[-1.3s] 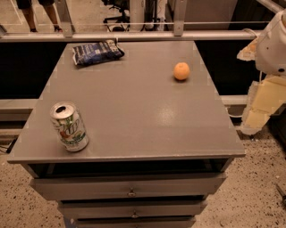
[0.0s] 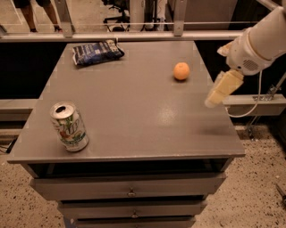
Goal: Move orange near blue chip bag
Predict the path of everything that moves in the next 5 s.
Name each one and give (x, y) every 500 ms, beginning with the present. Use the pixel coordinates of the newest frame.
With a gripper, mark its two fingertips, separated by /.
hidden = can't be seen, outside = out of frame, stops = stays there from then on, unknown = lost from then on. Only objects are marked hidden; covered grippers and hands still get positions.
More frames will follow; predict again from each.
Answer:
orange: (181, 71) (181, 71) (181, 71) (179, 72) (177, 70) (176, 67) (175, 68) (157, 57) (138, 51) (128, 54) (121, 54)
robot gripper: (208, 104)/(219, 51) (191, 98)/(207, 54) (177, 93)/(195, 56) (170, 85)/(181, 65) (167, 77)/(174, 66) (167, 72)/(172, 64) (165, 73)/(171, 65) (148, 62)/(153, 53) (130, 55)/(135, 47) (119, 58)/(125, 50) (112, 57)/(118, 50)

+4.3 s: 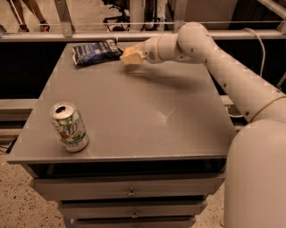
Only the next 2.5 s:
orange: (130, 54) (123, 54) (120, 53) stops
robot gripper: (122, 58)/(127, 50) (115, 58)/(120, 50) (111, 56)/(117, 49) (108, 57)/(121, 45) (106, 62)/(125, 43) (118, 60)/(135, 40)

